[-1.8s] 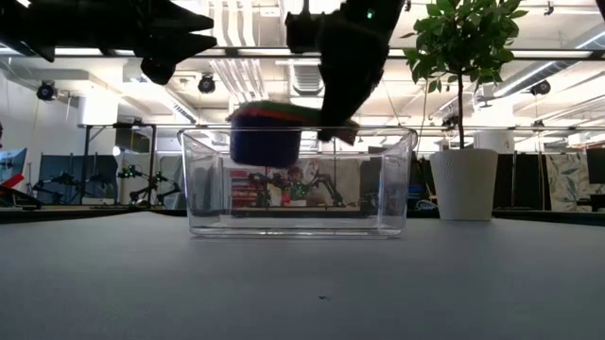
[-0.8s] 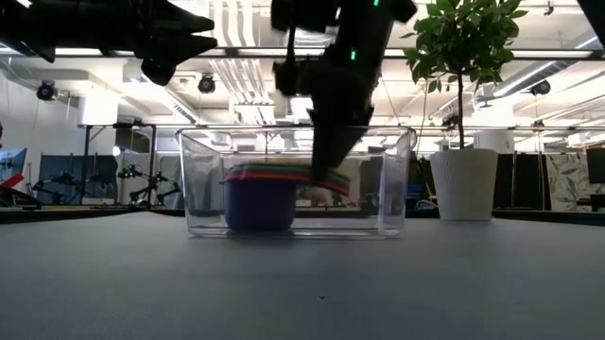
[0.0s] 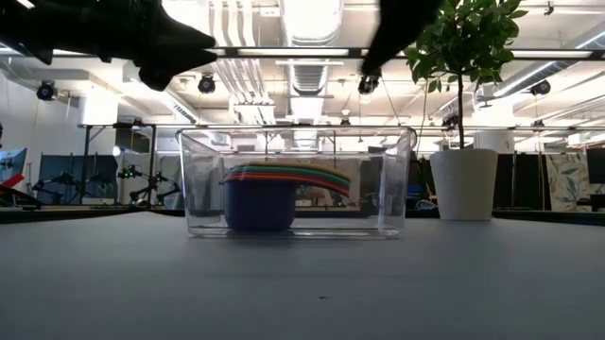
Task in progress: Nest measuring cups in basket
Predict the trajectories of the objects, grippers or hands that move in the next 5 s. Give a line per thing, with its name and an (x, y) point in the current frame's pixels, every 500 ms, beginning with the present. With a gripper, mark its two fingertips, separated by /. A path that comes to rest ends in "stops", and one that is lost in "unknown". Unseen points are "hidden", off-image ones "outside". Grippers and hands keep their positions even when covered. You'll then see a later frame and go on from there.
robot's left gripper: (216, 55)/(214, 43) (221, 25)/(222, 22) outside (191, 32)/(191, 32) (181, 50)/(181, 50) (175, 79)/(175, 78) (160, 91)/(160, 91) (161, 95)/(161, 95) stops
robot's right gripper: (360, 70)/(363, 72) (430, 47)/(429, 48) outside outside (484, 39)/(484, 39) (476, 91)/(476, 91) (485, 89)/(485, 89) (483, 96)/(483, 96) stops

